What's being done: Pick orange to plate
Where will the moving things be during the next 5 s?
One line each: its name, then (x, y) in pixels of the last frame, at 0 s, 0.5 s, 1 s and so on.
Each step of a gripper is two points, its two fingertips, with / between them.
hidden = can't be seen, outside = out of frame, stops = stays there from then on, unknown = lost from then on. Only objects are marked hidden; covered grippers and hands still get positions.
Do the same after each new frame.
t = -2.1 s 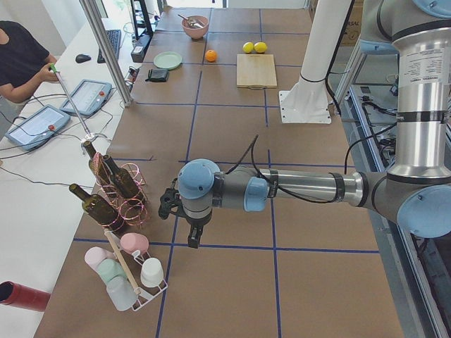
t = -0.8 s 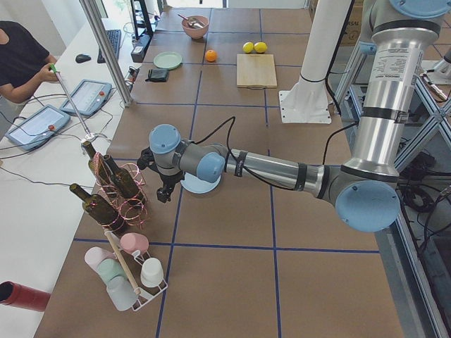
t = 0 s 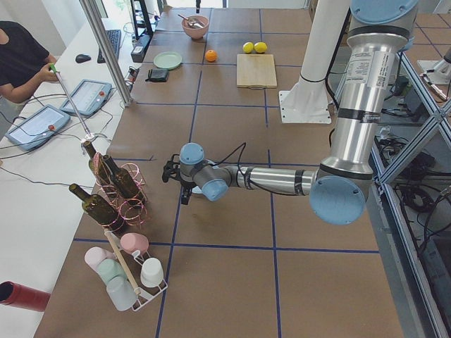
light blue plate: (200, 179) (200, 179) (200, 179) (198, 174) (195, 163) (191, 152) (193, 130) (197, 103) (210, 100) (211, 103) (211, 104)
robot's left gripper: (186, 202)/(191, 184) (190, 201)/(194, 186) (191, 199)/(194, 188) (192, 197)/(195, 188) (195, 190)/(195, 190) (191, 175)/(192, 175) (178, 145)/(178, 144) (198, 116)/(198, 115) (215, 108)/(215, 108) (214, 113)/(214, 112) (211, 115)/(209, 108)
robot's right gripper: (196, 12)/(197, 7) (194, 11)/(195, 6) (193, 11)/(195, 6) (193, 11)/(195, 6) (193, 10)/(194, 6) (191, 16)/(193, 12) (193, 37)/(195, 30) (196, 48)/(198, 41) (197, 49)/(200, 42) (198, 49)/(200, 42) (201, 53)/(204, 45)

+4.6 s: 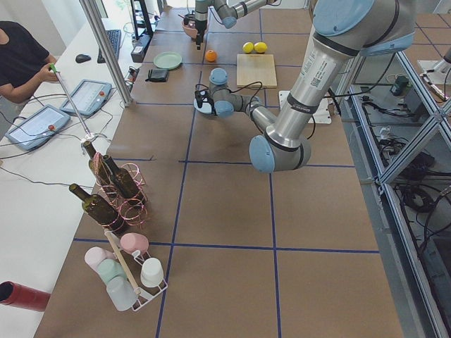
orange: (211, 56) (211, 56) (211, 56) (211, 56) (211, 56) (209, 53) (207, 52) (209, 66) (211, 81) (211, 91) (211, 100)
robot's left gripper: (213, 113)/(213, 112) (210, 116)/(208, 105) (208, 117)/(206, 102) (208, 117)/(206, 102) (207, 117)/(205, 102) (206, 117)/(204, 102) (195, 123)/(196, 107) (174, 148)/(180, 131) (163, 158)/(173, 141) (162, 161)/(172, 143) (164, 169)/(173, 151)
robot's right gripper: (198, 49)/(200, 42) (202, 54)/(205, 46) (206, 56)/(208, 48) (208, 58)/(210, 50) (209, 59)/(211, 51) (209, 58)/(211, 52) (204, 53)/(206, 48) (203, 64)/(205, 59) (210, 85)/(211, 79) (212, 100)/(214, 93) (210, 102)/(212, 93)

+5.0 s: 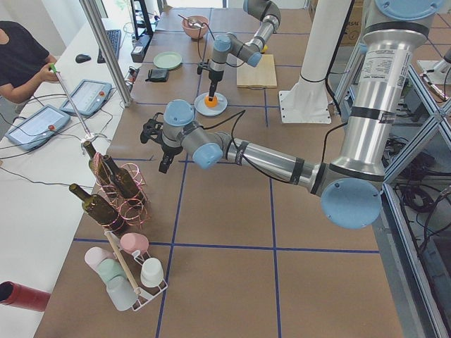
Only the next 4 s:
robot's left gripper: (165, 170)/(173, 151) (169, 184)/(179, 166) (168, 207)/(180, 187) (169, 223)/(181, 200) (172, 227)/(183, 204) (172, 227)/(183, 203) (177, 233)/(187, 209) (193, 244)/(200, 219) (195, 246)/(201, 220)
robot's right gripper: (209, 101)/(212, 92) (203, 78)/(206, 69) (199, 43)/(199, 33) (203, 18)/(202, 10) (213, 2)/outside stops

